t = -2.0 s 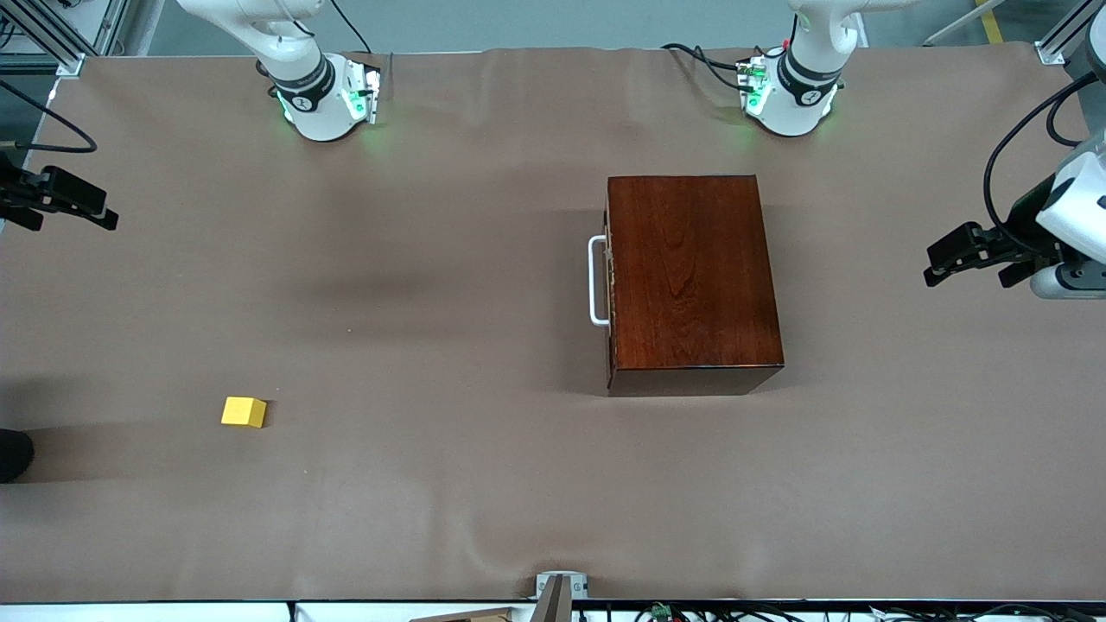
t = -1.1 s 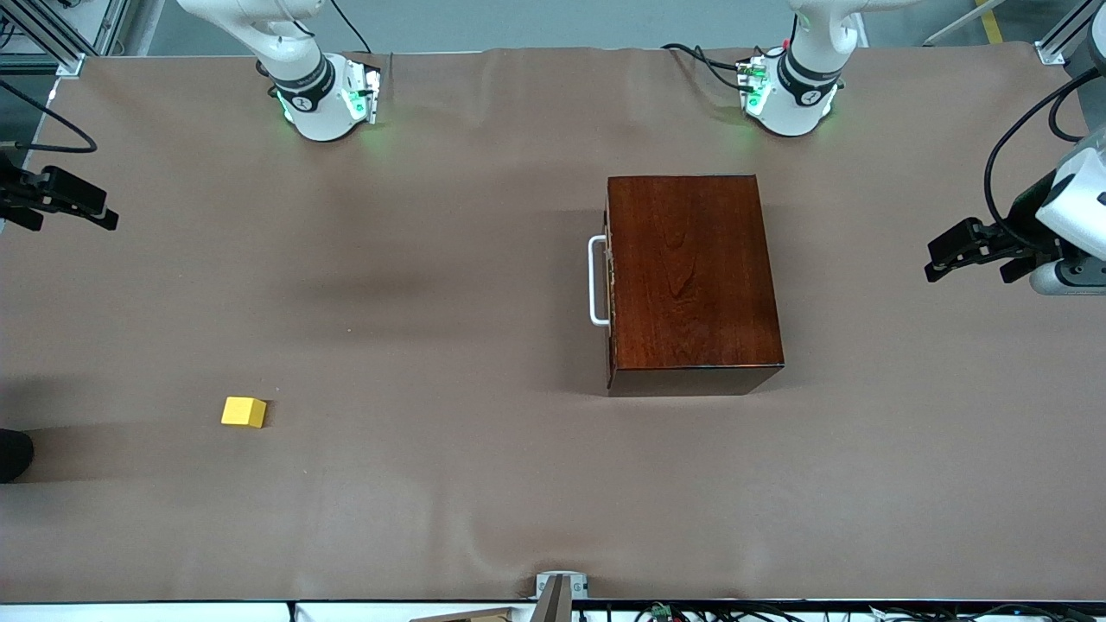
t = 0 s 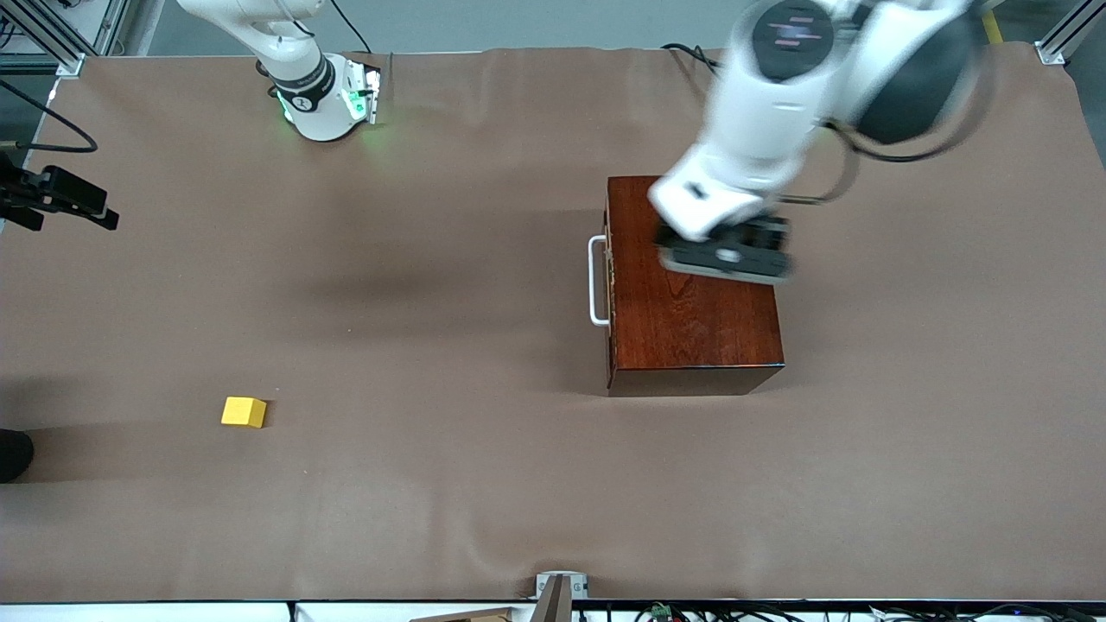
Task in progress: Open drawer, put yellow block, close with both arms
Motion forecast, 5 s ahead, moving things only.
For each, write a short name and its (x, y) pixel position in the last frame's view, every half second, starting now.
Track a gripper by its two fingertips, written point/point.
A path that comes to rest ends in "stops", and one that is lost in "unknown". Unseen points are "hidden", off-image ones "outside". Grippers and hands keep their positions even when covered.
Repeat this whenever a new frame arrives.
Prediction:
wooden drawer with white handle: (676, 283) (676, 283) (676, 283) (676, 283) (676, 283) (676, 283) (673, 283) (665, 283) (650, 283) (630, 284) (616, 284)
robot's left gripper: (668, 258)/(735, 267) (563, 251)/(621, 250) (540, 268)/(592, 264) (541, 281)/(590, 277) (548, 288)/(596, 284) (550, 289)/(596, 285) (548, 288)/(594, 285) (535, 290)/(581, 287) (522, 289)/(568, 288) (497, 287)/(545, 289) (481, 283)/(528, 287)
robot's right gripper: (45, 224)/(114, 223) (32, 233)/(103, 232) (6, 230)/(76, 233) (8, 249)/(72, 257) (72, 317)/(129, 323) (99, 352)/(153, 359) (137, 385)/(189, 389) (157, 409)/(207, 412) (178, 421)/(227, 421) (207, 417)/(253, 416) (215, 416)/(261, 414)

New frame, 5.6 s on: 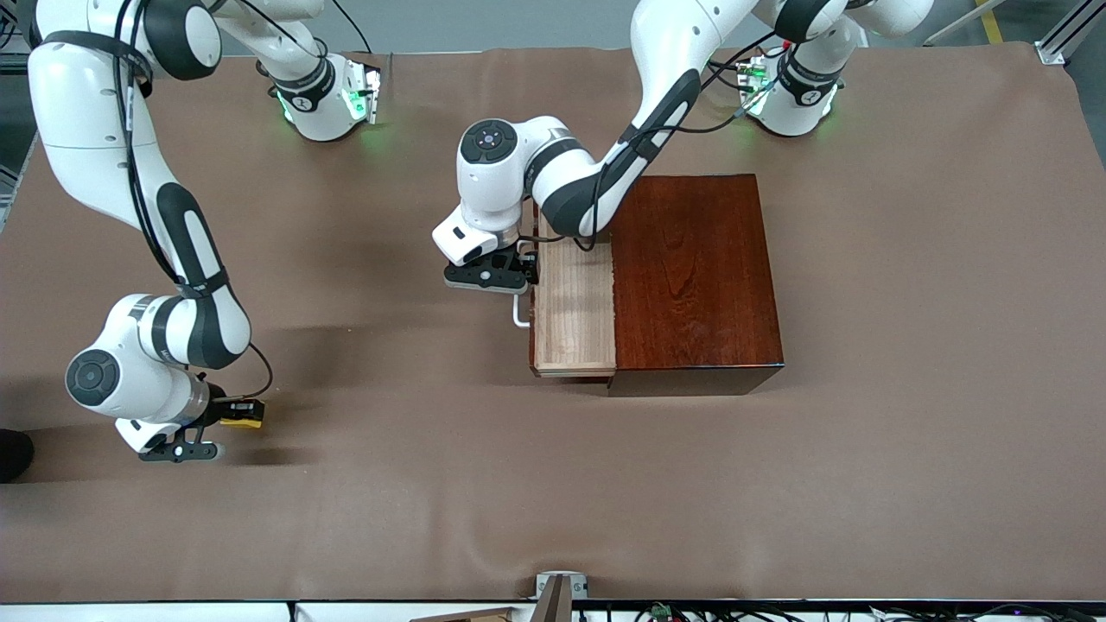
yellow block: (242, 413) (242, 413) (234, 414) (214, 409) (225, 414) (288, 400) (390, 358) (493, 315) (548, 298) (565, 297) (572, 295)
robot's left gripper: (471, 283)/(518, 289) (453, 278)/(501, 285) (463, 279)/(515, 282) (547, 272)/(609, 260) (742, 278)/(807, 257) (878, 259)/(944, 241) (919, 249)/(990, 244) (921, 253)/(994, 249) (913, 266)/(985, 262) (908, 274)/(979, 271) (909, 275)/(980, 271)
robot's right gripper: (228, 415)/(257, 415) (230, 414)/(257, 413) (222, 418)/(249, 412) (201, 415)/(228, 402) (199, 422)/(225, 400) (272, 434)/(286, 402) (433, 384)/(432, 352) (529, 319)/(522, 289) (550, 311)/(545, 283) (571, 309)/(567, 282) (575, 309)/(570, 283)

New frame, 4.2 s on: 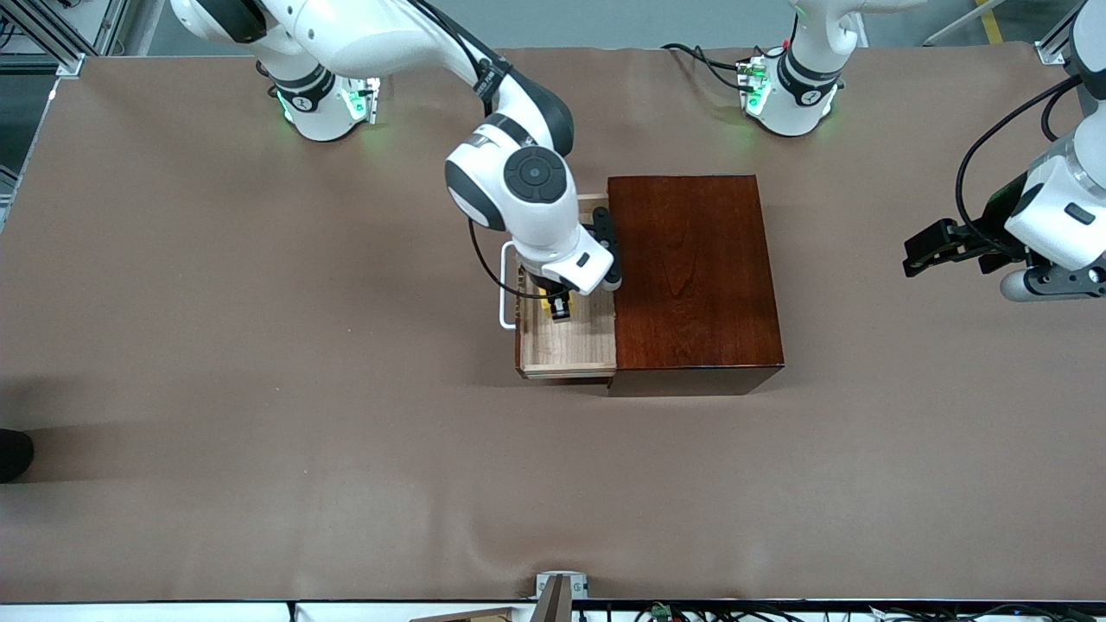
robot's left gripper: (910, 271)/(981, 267) (909, 275)/(979, 271) (910, 277)/(980, 273) (905, 275)/(976, 272) (879, 271)/(950, 271) (826, 262)/(895, 277) (748, 220)/(804, 264) (646, 233)/(679, 288) (541, 250)/(557, 303) (499, 261)/(503, 309) (503, 274)/(507, 320)
robot's right gripper: (561, 313)/(556, 286) (574, 306)/(570, 280) (575, 313)/(570, 283) (576, 314)/(569, 268) (517, 305)/(521, 254) (410, 341)/(432, 286) (256, 355)/(301, 302) (122, 323)/(194, 288) (87, 287)/(163, 271) (82, 236)/(154, 230) (66, 229)/(139, 225)

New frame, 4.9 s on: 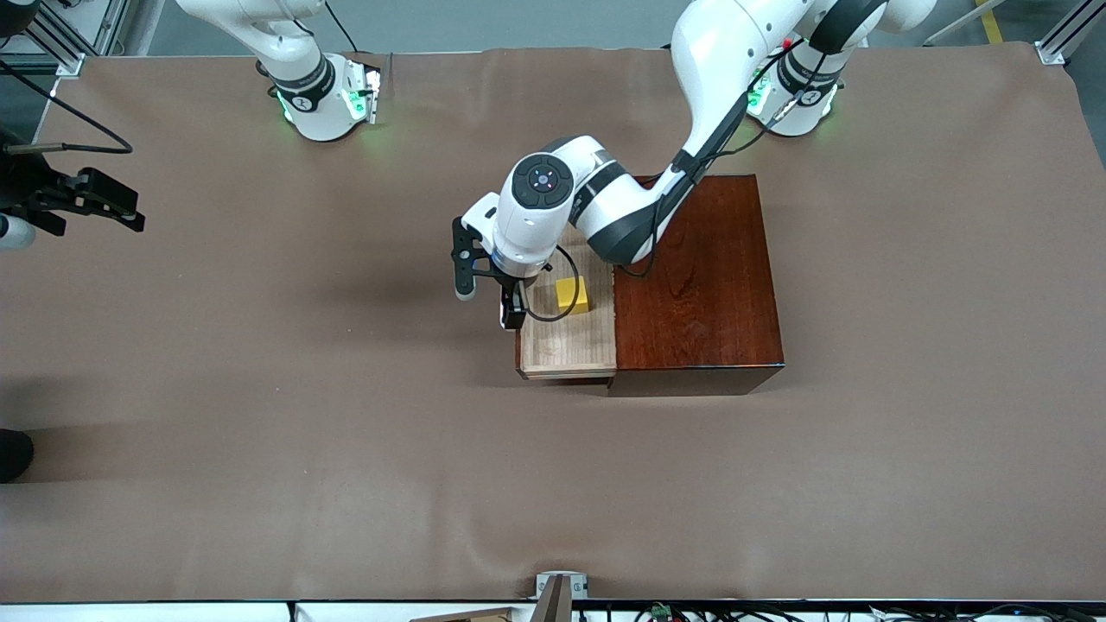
yellow block: (572, 295) (587, 295) (603, 295) (612, 295) hidden hidden hidden hidden hidden hidden hidden
wooden drawer with white handle: (588, 285) (604, 285) (621, 285) (644, 285) (676, 283) stops
robot's left gripper: (502, 272)/(506, 319) (505, 273)/(509, 319) (540, 263)/(543, 311) (566, 264)/(567, 310) (604, 263)/(606, 309) (569, 271)/(582, 313) (527, 257)/(577, 273) (618, 268)/(684, 256) (786, 261)/(862, 271) (906, 241)/(985, 246) (927, 241)/(1002, 241)

